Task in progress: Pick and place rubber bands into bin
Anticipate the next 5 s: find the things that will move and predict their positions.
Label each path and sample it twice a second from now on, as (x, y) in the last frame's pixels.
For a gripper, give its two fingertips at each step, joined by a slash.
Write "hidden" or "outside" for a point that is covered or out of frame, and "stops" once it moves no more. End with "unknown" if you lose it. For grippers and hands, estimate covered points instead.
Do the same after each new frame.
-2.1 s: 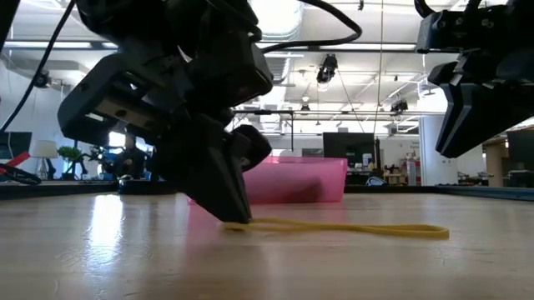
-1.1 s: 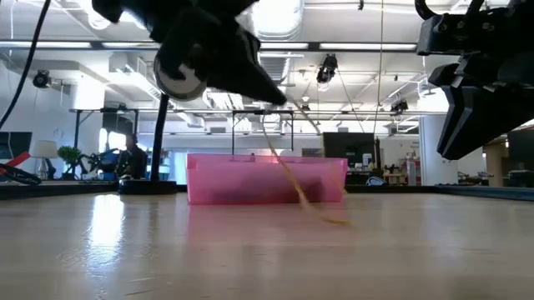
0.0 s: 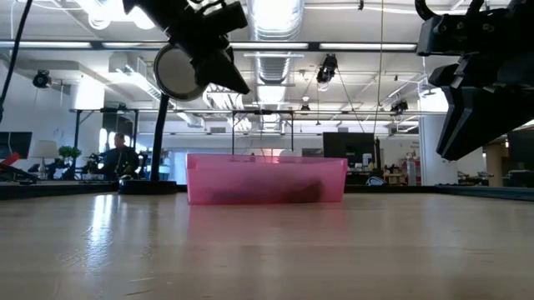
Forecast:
yellow rubber band: (247, 128) (245, 141) (241, 157) hidden hidden hidden hidden hidden hidden hidden hidden
robot's left gripper: (245, 89)/(245, 89) (241, 105)/(241, 105) (241, 119)/(241, 119) (238, 128)/(238, 129) (235, 114)/(236, 116) (202, 48)/(198, 41) outside stops
robot's right gripper: (445, 160)/(442, 157) (442, 158)/(439, 156) (440, 157)/(437, 155) (440, 157)/(437, 155) (433, 154)/(429, 152) (486, 125)/(472, 130) (521, 141)/(488, 154) outside outside outside (525, 146)/(524, 146)

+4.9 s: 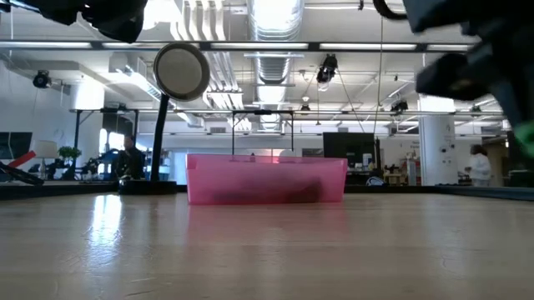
green rubber band: (527, 139) (333, 75) (291, 115) (281, 121) hidden hidden hidden hidden hidden hidden hidden
robot's left gripper: (146, 0)/outside (146, 1)/outside (146, 3)/outside (144, 8)/outside (145, 7)/outside outside (180, 12)/(179, 10) (149, 38)/(147, 35) (130, 27)/(125, 25) (124, 33)/(118, 32) outside
robot's right gripper: outside (332, 80)/(332, 80) (290, 114)/(290, 114) (276, 123)/(276, 123) (270, 119)/(272, 120) (282, 65)/(282, 68) outside/(349, 8) (392, 12)/(385, 20) (429, 23)/(415, 32) (439, 26)/(427, 34) (434, 37)/(423, 43)

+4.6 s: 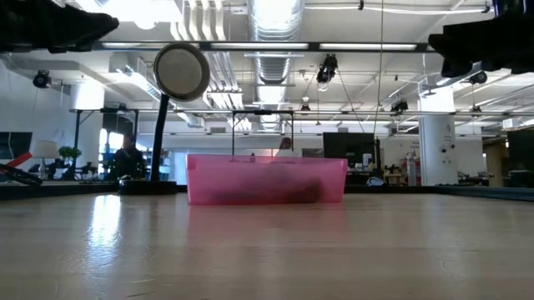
robot's left gripper: (122, 28)/(115, 27) outside (120, 10)/(107, 7) (130, 53)/(120, 53) (129, 78)/(119, 79) (132, 89)/(122, 90) (140, 104)/(134, 102) (140, 114)/(134, 113) stops
robot's right gripper: (440, 31)/(427, 38) (433, 37)/(422, 43) (433, 34)/(422, 40) (430, 53)/(420, 58) (424, 76)/(415, 81) (421, 92)/(413, 95) stops

